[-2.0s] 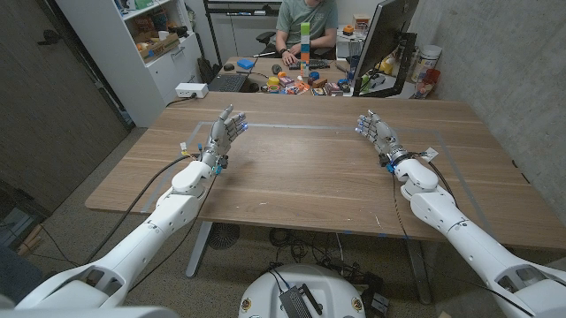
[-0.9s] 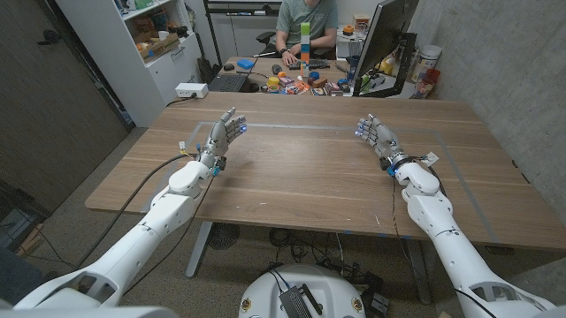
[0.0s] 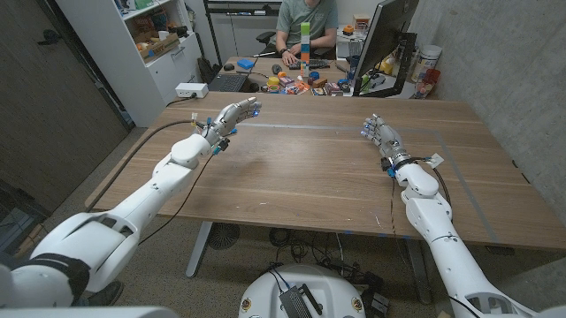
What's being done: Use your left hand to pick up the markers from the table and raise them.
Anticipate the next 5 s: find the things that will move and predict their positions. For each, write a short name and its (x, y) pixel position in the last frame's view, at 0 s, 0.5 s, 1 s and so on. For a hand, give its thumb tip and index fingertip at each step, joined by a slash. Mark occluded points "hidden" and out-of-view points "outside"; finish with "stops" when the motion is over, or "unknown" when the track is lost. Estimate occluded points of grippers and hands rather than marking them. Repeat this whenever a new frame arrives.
left robot hand: (256, 99)/(261, 104) (269, 99)/(274, 102) (271, 106)/(275, 102) (265, 112)/(272, 99) (253, 119)/(262, 103) (241, 123)/(251, 105) (231, 125)/(241, 107) (224, 123)/(233, 104) (216, 123)/(224, 103) (210, 125)/(217, 107) (210, 127)/(216, 110)
right robot hand: (374, 115)/(366, 119) (381, 112)/(374, 117) (384, 109)/(377, 113) stops

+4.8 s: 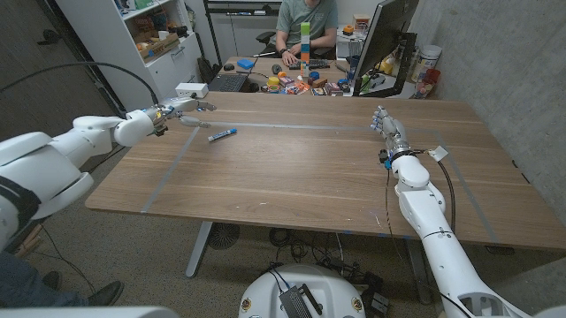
left robot hand: (210, 126)/(216, 109) (211, 127)/(215, 113) (210, 128)/(213, 115) (210, 129)/(211, 116) (213, 130)/(213, 118) (216, 131)/(214, 120) (217, 132)/(213, 120) (218, 133)/(213, 120) (221, 133)/(214, 122) stops
right robot hand: (379, 107)/(375, 112) (383, 109)/(377, 114) (385, 110)/(380, 116) (388, 111)/(382, 117) (391, 111)/(385, 117) (395, 112)/(388, 117) (398, 113)/(390, 118) (400, 113)/(391, 118) (401, 113)/(392, 117) (403, 110)/(394, 114) (405, 104)/(396, 108)
gloved human hand: outside outside outside (4, 87)/(8, 95) (9, 87)/(15, 94) (11, 87)/(21, 92) (15, 87)/(26, 93) (20, 87)/(31, 93) (17, 84)/(29, 89) (7, 77)/(18, 83) (7, 77)/(13, 85)

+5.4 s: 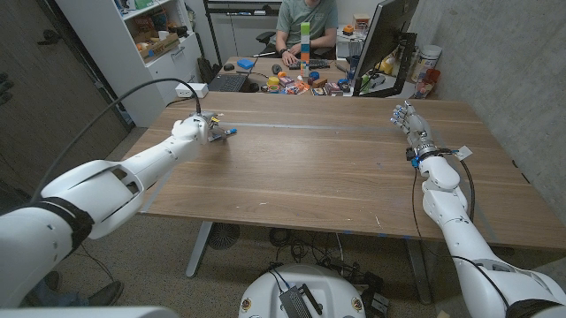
right robot hand: (407, 102)/(397, 106) (408, 100)/(398, 105) (409, 99)/(399, 104) (410, 98)/(401, 103) (412, 97)/(403, 102) stops

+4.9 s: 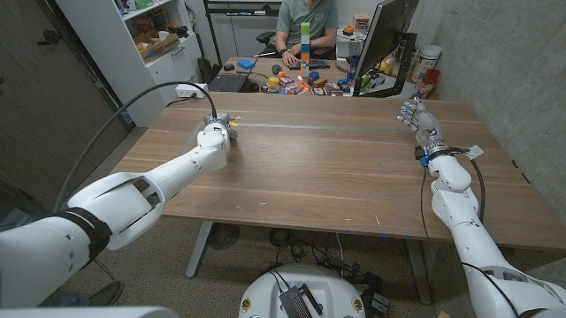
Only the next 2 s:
left robot hand: (234, 135)/(224, 129) (232, 128)/(222, 122) (231, 120)/(221, 114) (228, 103)/(219, 96) (225, 87)/(218, 79)
right robot hand: (416, 97)/(405, 103) (411, 94)/(401, 100) (409, 92)/(398, 99) (409, 88)/(398, 94) (409, 84)/(397, 89)

